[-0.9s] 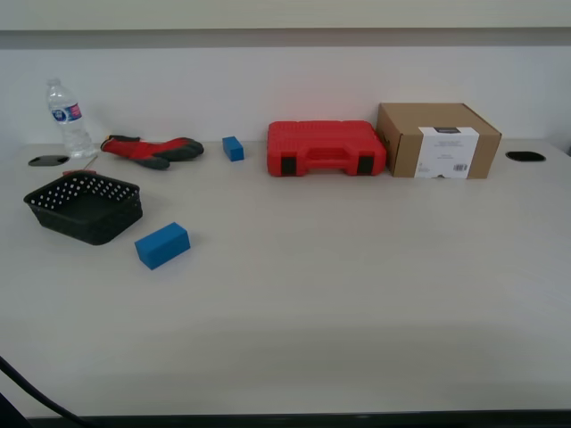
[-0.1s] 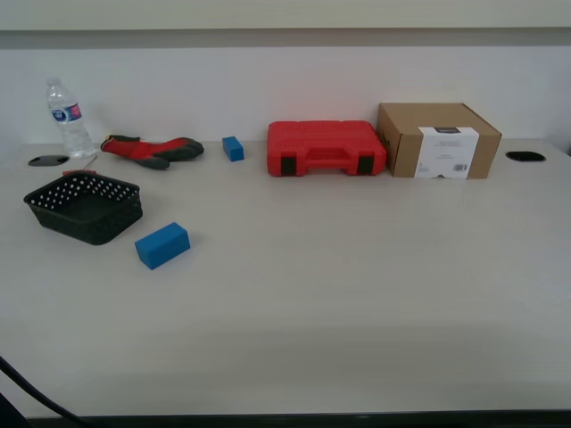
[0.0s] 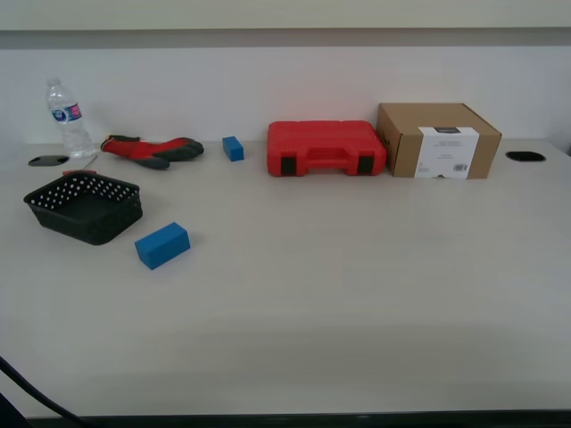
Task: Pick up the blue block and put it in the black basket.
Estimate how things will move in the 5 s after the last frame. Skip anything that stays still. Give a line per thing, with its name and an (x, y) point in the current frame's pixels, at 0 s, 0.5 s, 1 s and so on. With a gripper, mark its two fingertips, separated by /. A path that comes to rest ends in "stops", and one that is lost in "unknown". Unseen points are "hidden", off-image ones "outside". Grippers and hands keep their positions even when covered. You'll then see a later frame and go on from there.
large blue block: (162, 245) (162, 245) (162, 245) (162, 245) (162, 245) (162, 245) (158, 226) (134, 155) (91, 187) (86, 207) (87, 210)
robot's left gripper: outside (81, 22)/(81, 22) (98, 192)/(98, 192) (137, 255)/(137, 255) (168, 259)/(168, 259) (143, 244)/(160, 264) (154, 251)/(165, 261) (90, 152)/(105, 160) (74, 195)/(90, 201) (70, 200)/(87, 207) (81, 185)/(81, 185)

